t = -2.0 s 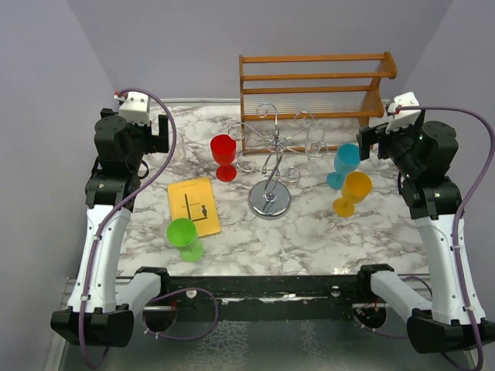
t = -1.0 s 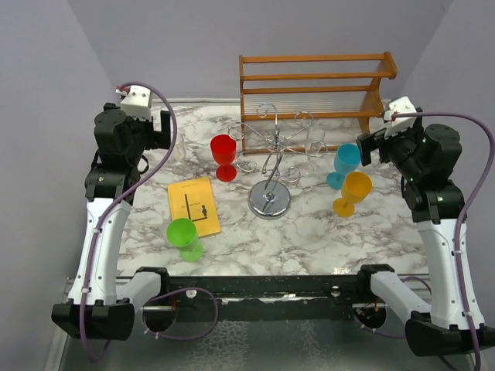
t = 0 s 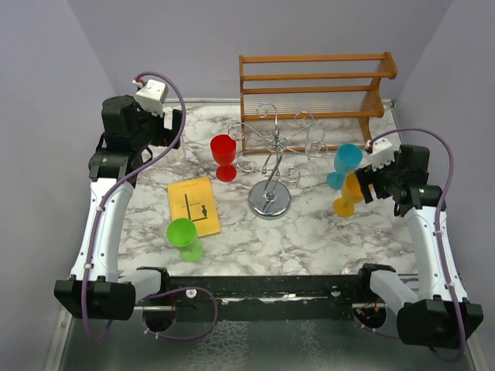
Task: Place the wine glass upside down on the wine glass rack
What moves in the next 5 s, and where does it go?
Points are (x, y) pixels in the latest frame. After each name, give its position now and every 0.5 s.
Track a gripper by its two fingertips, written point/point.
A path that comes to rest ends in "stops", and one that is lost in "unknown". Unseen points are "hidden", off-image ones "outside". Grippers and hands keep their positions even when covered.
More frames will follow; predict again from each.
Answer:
yellow wine glass: (353, 192) (353, 192) (353, 193) (391, 176) (397, 109) (341, 70) (302, 61) (291, 64) (290, 68) (262, 56) (223, 40)
robot's left gripper: (151, 119)/(182, 128) (152, 119)/(183, 128) (154, 120)/(184, 129) (155, 121)/(184, 132) (162, 93)/(192, 105) (186, 70)/(213, 78) (219, 62)/(239, 67) (247, 71)/(255, 73) (254, 73)/(256, 74) (243, 68)/(244, 68) (172, 34)/(172, 34)
robot's right gripper: (363, 189)/(386, 179) (363, 184)/(374, 179) (366, 182)/(368, 182) (406, 176)/(407, 175) (423, 85)/(425, 84) (365, 50)/(367, 49) (321, 47)/(322, 46) (313, 53)/(315, 52) (312, 55)/(313, 54) (306, 68)/(324, 51) (324, 76)/(355, 47)

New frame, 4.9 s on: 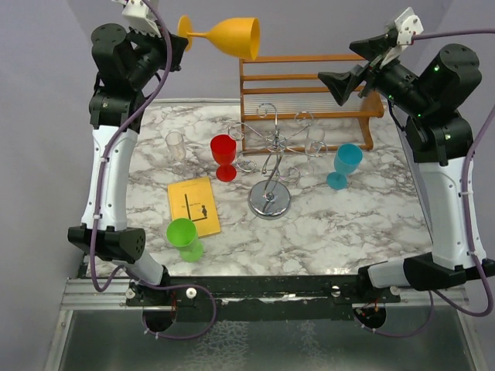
yellow wine glass: (225, 37) (217, 54) (223, 86) (238, 111) (247, 126) (255, 134) (263, 134) (267, 130) (261, 126) (259, 130) (260, 133)
robot's left gripper: (185, 39)/(185, 39) (168, 35)/(169, 36) (209, 64)/(210, 64) (235, 83)/(235, 84) (248, 100)/(248, 101) (255, 108)/(255, 108) (266, 107)/(266, 108) (270, 103)/(270, 103) (263, 101)/(263, 102) (259, 106)/(259, 106) (258, 107)/(258, 108)
robot's right gripper: (320, 72)/(350, 44) (329, 90)/(361, 62) (331, 104)/(361, 77) (333, 107)/(364, 81) (337, 109)/(368, 84) (339, 111)/(370, 87) (340, 113)/(371, 89) (343, 114)/(375, 91) stops

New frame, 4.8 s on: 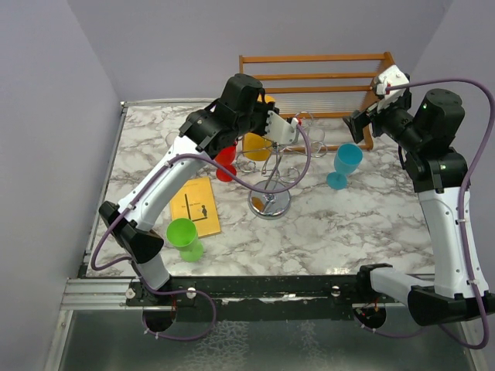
blue wine glass: (345, 165) (345, 165) (345, 165) (345, 165) (345, 165) (345, 165) (345, 165) (344, 166) (354, 167) (379, 147) (380, 104)
robot's left gripper: (258, 106)/(258, 107) (259, 111)/(259, 113) (259, 114)/(258, 117) (257, 116)/(256, 123) (252, 112)/(251, 126) (232, 102)/(238, 137) (227, 103)/(238, 140) (227, 104)/(241, 140) (230, 106)/(244, 141) (207, 91)/(231, 118) (204, 76)/(235, 98)
robot's right gripper: (344, 116)/(376, 93) (343, 119)/(374, 96) (343, 120)/(373, 97) (343, 120)/(373, 97) (345, 123)/(375, 101) (349, 137)/(377, 122) (354, 157)/(372, 149) (356, 158)/(365, 155) (360, 156)/(361, 155) (403, 145)/(404, 145) (414, 82)/(416, 82)

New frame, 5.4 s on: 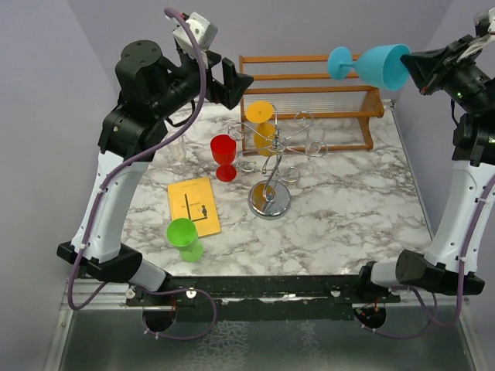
blue wine glass: (374, 66) (353, 61) (331, 67) (330, 69) (322, 70) (293, 58) (248, 83) (199, 118) (203, 149) (224, 163) (242, 158)
robot's left gripper: (224, 57)/(253, 77) (264, 59)/(285, 69) (285, 71)/(293, 74) (287, 73)/(288, 73) (281, 68)/(282, 68) (250, 52)/(250, 52) (184, 38)/(184, 38) (158, 84)/(158, 85) (193, 127)/(192, 128) (227, 135)/(227, 136) (249, 131)/(248, 131)
robot's right gripper: (403, 55)/(405, 55) (383, 47)/(384, 46) (358, 52)/(359, 51) (357, 54)/(358, 53) (350, 63)/(355, 57) (345, 76)/(364, 53) (351, 80)/(378, 54) (347, 91)/(374, 67) (347, 97)/(373, 73) stops

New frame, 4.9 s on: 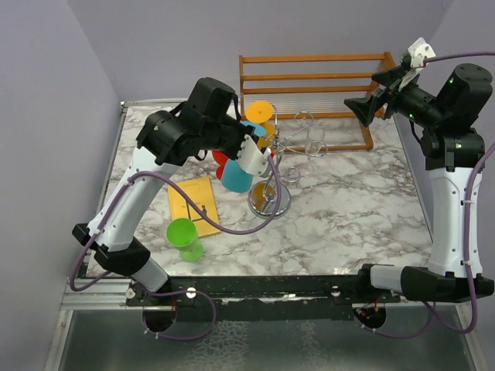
blue wine glass: (241, 161) (241, 148) (234, 148) (230, 152) (232, 155) (237, 157) (238, 155) (239, 150) stops
robot's left gripper: (247, 133)/(246, 134) (244, 119)/(244, 120) (236, 119)/(236, 120) (232, 124)/(232, 125) (233, 128)/(233, 129) (236, 132)/(235, 134) (237, 136)/(236, 140) (236, 139)/(235, 145) (233, 135)/(231, 150) (221, 114)/(226, 145) (151, 86)/(182, 107)
robot's right gripper: (346, 99)/(372, 76) (346, 100)/(372, 76) (346, 100)/(371, 77) (346, 102)/(371, 79) (345, 104)/(371, 81) (345, 104)/(371, 81) (344, 107)/(370, 83) (345, 107)/(370, 83) (348, 106)/(375, 81) (347, 111)/(374, 89) (345, 116)/(371, 94)

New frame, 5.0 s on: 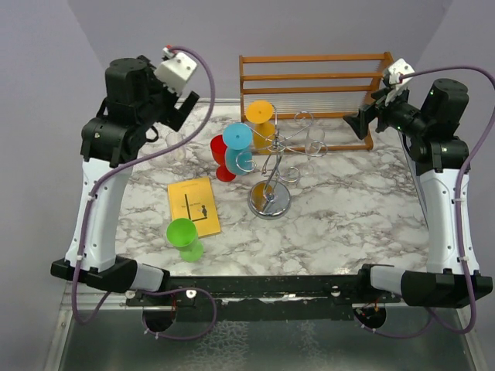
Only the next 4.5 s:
clear wine glass: (178, 150) (178, 150) (178, 150) (177, 149) (179, 140) (204, 103) (229, 66) (248, 46) (260, 51) (272, 57)
robot's left gripper: (152, 85)/(183, 107) (137, 117)/(165, 124) (153, 129)/(171, 134) (165, 139)/(172, 141) (163, 129)/(165, 130) (146, 81)/(149, 82) (173, 29)/(176, 30) (225, 34)/(227, 36) (241, 39)/(243, 40) (250, 43)/(252, 45)
robot's right gripper: (345, 116)/(371, 94) (343, 121)/(368, 101) (343, 123)/(368, 103) (343, 125)/(368, 105) (343, 126)/(368, 106) (344, 121)/(370, 101) (337, 99)/(360, 81) (313, 83)/(327, 69) (307, 69)/(315, 62) (311, 63)/(315, 60)

